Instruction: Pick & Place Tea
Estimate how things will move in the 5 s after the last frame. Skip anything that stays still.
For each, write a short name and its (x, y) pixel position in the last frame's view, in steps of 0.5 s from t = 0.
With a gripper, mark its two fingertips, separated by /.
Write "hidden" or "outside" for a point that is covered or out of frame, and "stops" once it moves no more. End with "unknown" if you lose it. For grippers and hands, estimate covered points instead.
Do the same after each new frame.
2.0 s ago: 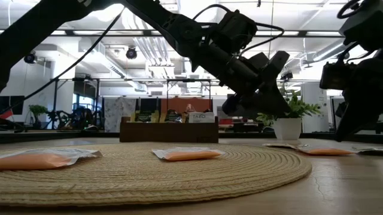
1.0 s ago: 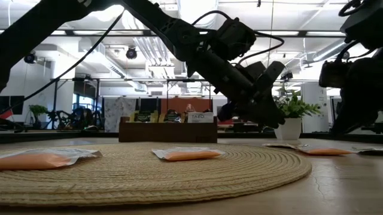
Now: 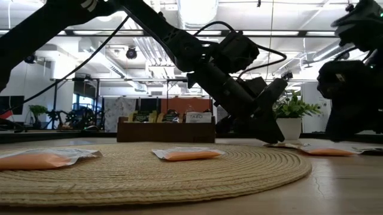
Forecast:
yellow tea packet: (287, 146) (289, 146) (291, 146) (294, 145) (300, 145) (294, 132) (268, 93) (243, 61) (220, 51) (196, 40) (189, 37)
orange sauce packet: (330, 151) (335, 152) (340, 152) (345, 153) (349, 153) (355, 155) stops
robot's left gripper: (276, 143)/(283, 140) (282, 146)/(289, 142) (281, 146)/(288, 142) (285, 145)/(293, 140) (289, 141)/(297, 136) (278, 85)/(285, 80) (213, 73)/(220, 69) (195, 45)/(197, 37) (186, 56)/(187, 49) (181, 63)/(183, 49) (179, 61)/(182, 46)
robot's right gripper: (329, 136)/(335, 142) (317, 144)/(327, 153) (316, 145)/(324, 154) (306, 144)/(308, 146) (305, 142)/(305, 142) (301, 130)/(301, 130) (272, 82)/(272, 82) (252, 56)/(252, 56) (225, 46)/(225, 46) (204, 32)/(204, 32) (196, 31)/(196, 31)

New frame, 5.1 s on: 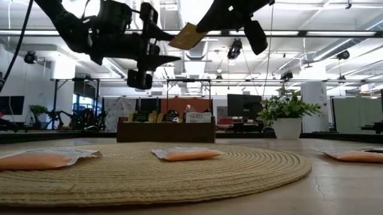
yellow tea packet: (188, 36) (189, 42) (188, 43) (191, 50) (193, 50) (194, 46) (193, 53) (193, 55) (189, 65) (175, 86) (169, 105)
robot's left gripper: (180, 58)/(182, 42) (182, 51)/(184, 34) (184, 45)/(184, 42) (184, 53)/(185, 53) (188, 51)/(188, 50) (187, 51)/(187, 50) (185, 59)/(185, 59) (184, 60)/(185, 58) (163, 79)/(170, 65) (103, 83)/(114, 75) (97, 106)/(109, 99)
robot's right gripper: (196, 33)/(196, 33) (196, 38)/(196, 38) (197, 41)/(197, 41) (201, 41)/(198, 36) (219, 37)/(217, 41) (203, 36)/(202, 44) (198, 43)/(198, 48) (197, 50)/(197, 50) (200, 58)/(200, 58) (183, 79)/(183, 79) (174, 98)/(174, 98)

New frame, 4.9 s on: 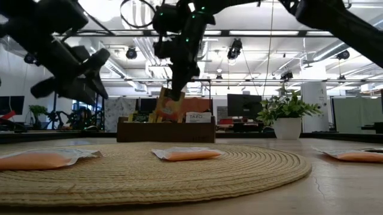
yellow tea packet: (169, 104) (171, 111) (175, 112) (179, 114) (183, 114) (186, 111) (189, 109) (191, 107) (190, 103) (189, 101) (191, 105)
wooden tea organizer box: (166, 130) (166, 130) (173, 130) (180, 130) (184, 130) (186, 130) stops
robot's left gripper: (95, 103)/(107, 96) (100, 115)/(110, 106) (106, 114)/(116, 105) (121, 120)/(131, 111) (144, 121)/(153, 111) (142, 112)/(150, 102) (142, 111)/(151, 100) (153, 85)/(160, 72) (175, 100)/(183, 89) (173, 102)/(181, 92) (171, 106)/(179, 96)
robot's right gripper: (174, 94)/(174, 94) (177, 103)/(177, 103) (177, 109)/(177, 109) (184, 111)/(184, 111) (192, 108)/(192, 108) (200, 101)/(200, 101) (199, 102)/(199, 102) (201, 102)/(201, 102) (197, 96)/(197, 96) (195, 91)/(195, 91) (195, 97)/(195, 97)

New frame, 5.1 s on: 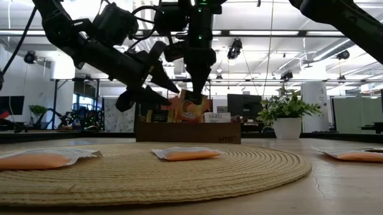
yellow tea packet: (192, 106) (192, 110) (187, 110) (189, 106) (193, 105) (193, 105) (190, 103) (187, 100) (190, 105) (193, 111) (192, 112)
robot's left gripper: (171, 104)/(179, 94) (167, 91)/(174, 80) (166, 92)/(174, 81) (166, 103)/(174, 93) (170, 106)/(178, 97) (172, 112)/(181, 103) (172, 111)/(181, 102) (173, 109)/(182, 101) (173, 100)/(181, 90) (168, 107)/(177, 99) (168, 108)/(176, 101)
robot's right gripper: (197, 98)/(197, 98) (198, 102)/(198, 102) (194, 102)/(194, 102) (194, 97)/(194, 97) (200, 97)/(200, 97) (199, 96)/(199, 96) (195, 96)/(195, 96) (193, 93)/(193, 93) (198, 96)/(198, 96) (200, 102)/(200, 102) (198, 106)/(198, 106)

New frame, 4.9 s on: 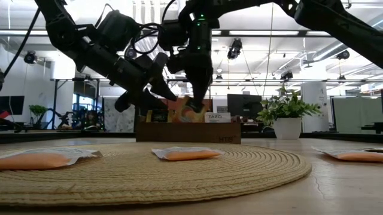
yellow tea packet: (192, 113) (191, 109) (191, 107) (193, 107) (193, 107) (194, 107) (197, 107) (195, 107) (197, 105) stops
robot's left gripper: (168, 108)/(176, 100) (166, 114)/(175, 107) (173, 107)/(182, 99) (173, 102)/(182, 96) (175, 103)/(182, 100) (182, 98)/(184, 97) (183, 101)/(183, 101) (185, 110)/(185, 110) (185, 109)/(185, 109) (184, 105)/(185, 105) (182, 103)/(187, 102)
robot's right gripper: (199, 106)/(199, 106) (197, 103)/(197, 103) (199, 100)/(199, 100) (202, 100)/(202, 100) (201, 100)/(201, 100) (202, 100)/(202, 100) (205, 100)/(205, 100) (202, 100)/(202, 100) (202, 98)/(202, 98) stops

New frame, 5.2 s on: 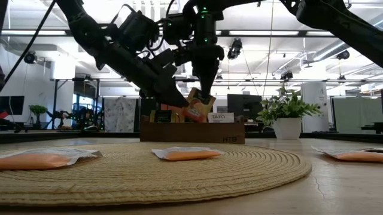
yellow tea packet: (198, 105) (195, 106) (192, 108) (192, 110) (193, 112) (193, 116) (193, 120) (193, 124) stops
robot's left gripper: (185, 105)/(189, 105) (188, 107)/(188, 107) (184, 116)/(184, 116) (179, 114)/(179, 114) (177, 113)/(181, 113) (165, 88)/(169, 85) (143, 81)/(146, 78) (135, 71)/(138, 68) (135, 70)/(138, 67) (127, 74)/(129, 71) (121, 81)/(122, 78)
robot's right gripper: (204, 98)/(204, 98) (202, 99)/(202, 99) (194, 99)/(194, 99) (194, 101)/(194, 101) (198, 104)/(198, 104) (192, 108)/(192, 108) (194, 113)/(194, 113) (194, 113)/(194, 113) (195, 112)/(196, 112) (198, 86)/(199, 87) (255, 81)/(256, 84)

